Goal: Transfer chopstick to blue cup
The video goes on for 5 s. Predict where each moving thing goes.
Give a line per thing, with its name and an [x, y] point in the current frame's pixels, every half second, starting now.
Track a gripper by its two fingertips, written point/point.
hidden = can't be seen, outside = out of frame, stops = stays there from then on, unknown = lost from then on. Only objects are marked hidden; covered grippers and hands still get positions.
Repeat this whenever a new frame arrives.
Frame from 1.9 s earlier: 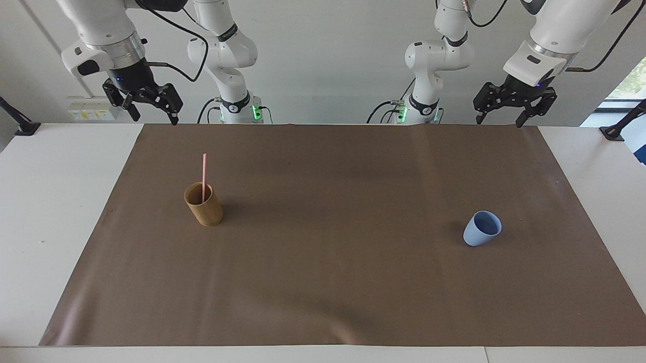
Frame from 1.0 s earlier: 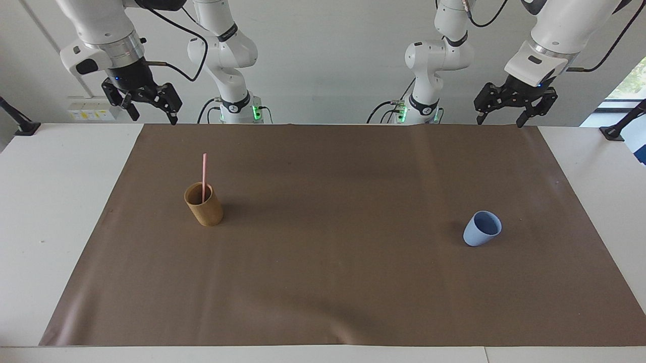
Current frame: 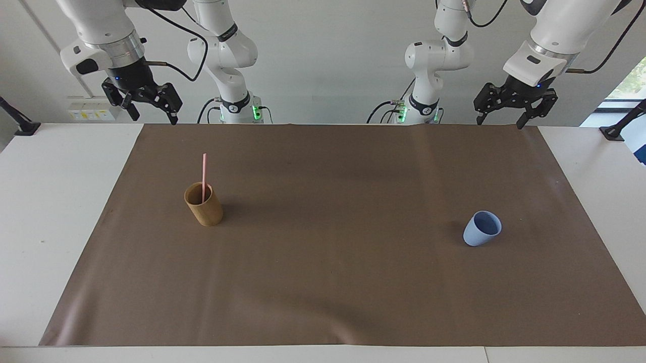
blue cup: [482, 229] [482, 229] [482, 229] [482, 229] [482, 229] [482, 229] [482, 230] [446, 227] [380, 207] [342, 192] [331, 187]
robot's left gripper: [481, 122]/[519, 126] [480, 125]/[517, 129] [481, 126]/[518, 131] [498, 144]/[535, 148] [511, 197]/[546, 201] [493, 226]/[523, 230] [493, 233]/[499, 233] [466, 230]/[468, 230] [378, 204]/[379, 205] [338, 188]/[342, 189] [331, 184]/[357, 186]

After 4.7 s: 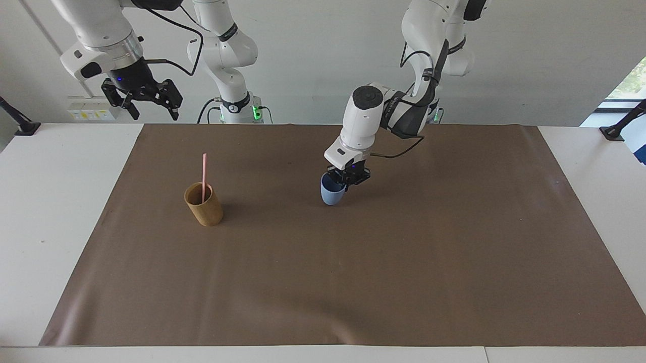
pink chopstick: [204, 186] [204, 186] [204, 186] [204, 186] [204, 186] [204, 186] [204, 186] [204, 186] [203, 186] [202, 184] [199, 170]
robot's left gripper: [334, 188]/[345, 189] [341, 181]/[370, 182] [400, 170]/[431, 171] [463, 147]/[499, 149] [481, 119]/[519, 121] [480, 117]/[517, 118] [479, 117]/[516, 118] [480, 117]/[517, 118] [486, 117]/[523, 118] stops
robot's right gripper: [140, 116]/[176, 117] [141, 116]/[176, 117] [145, 122]/[180, 124] [160, 138]/[192, 141] [174, 146]/[203, 150] [190, 165]/[216, 170] [191, 160]/[216, 166] [198, 158]/[217, 162] [208, 160]/[209, 160] [207, 158]/[208, 159] [202, 130]/[203, 130]

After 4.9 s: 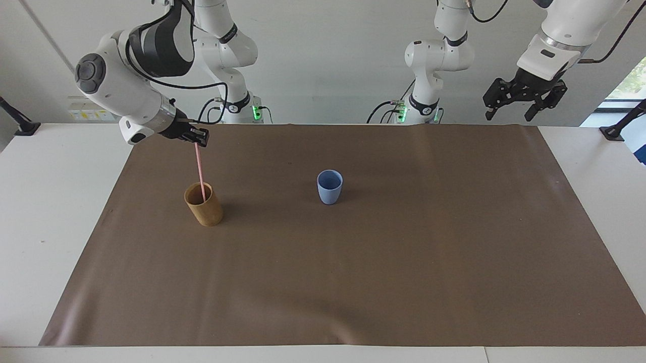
pink chopstick: [200, 172] [195, 151] [232, 142] [279, 136] [320, 139] [335, 154] [332, 163] [330, 168] [337, 171] stops
robot's right gripper: [203, 135]/[204, 135] [199, 117]/[201, 117] [231, 107]/[232, 108] [291, 103]/[292, 103] [338, 106]/[339, 107] [349, 121]/[350, 122] [345, 128]/[346, 129] [343, 140]/[344, 141] [339, 135]/[349, 144] [306, 137]/[324, 152] [245, 147]/[273, 154]

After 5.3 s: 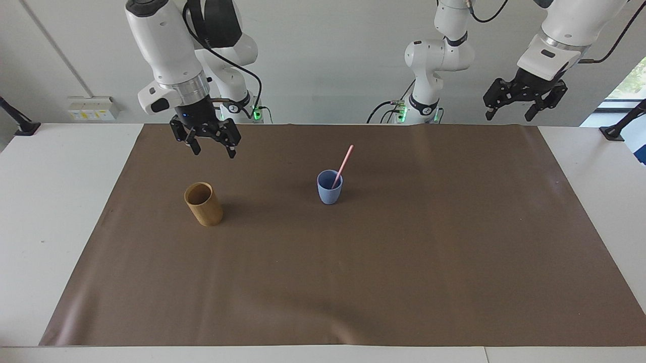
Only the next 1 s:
robot's right gripper: [204, 153]/[236, 156] [151, 127]/[187, 130] [140, 118]/[176, 121]

